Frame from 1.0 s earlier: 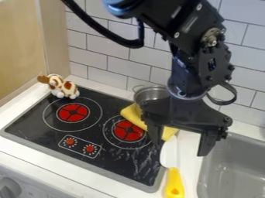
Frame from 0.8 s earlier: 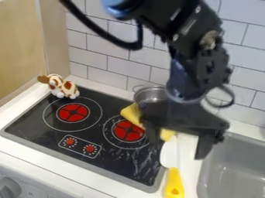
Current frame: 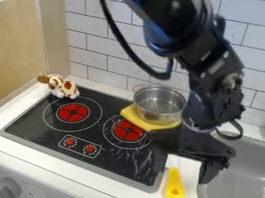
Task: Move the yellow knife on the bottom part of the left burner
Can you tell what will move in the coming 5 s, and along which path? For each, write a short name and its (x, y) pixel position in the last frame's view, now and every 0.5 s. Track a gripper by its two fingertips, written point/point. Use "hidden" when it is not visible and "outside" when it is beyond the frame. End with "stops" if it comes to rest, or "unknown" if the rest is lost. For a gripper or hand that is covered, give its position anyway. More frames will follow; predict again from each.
toy knife with yellow handle and white blade: (172, 168) (172, 168) (176, 168) (182, 168) (187, 167) (208, 170) (222, 162) (215, 133) (181, 114) (133, 99) (95, 101)
black robot gripper: (159, 172)/(203, 183) (160, 183)/(203, 196) (169, 187)/(202, 196) (176, 188)/(201, 196) (181, 186)/(206, 196) (202, 189)/(229, 196) (216, 182)/(245, 187) (211, 155)/(243, 161) (183, 139)/(213, 138) (147, 123)/(168, 116) (112, 122)/(129, 113)

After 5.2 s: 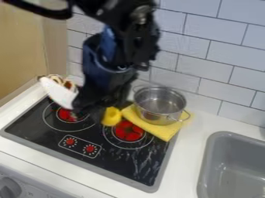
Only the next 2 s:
toy knife with yellow handle and white blade: (80, 104) (66, 112) (53, 119) (42, 126) (38, 128)
black robot gripper: (97, 124)/(113, 115) (83, 128)/(96, 118) (68, 132)/(79, 121) (55, 139)/(67, 127) (50, 143)/(67, 128)

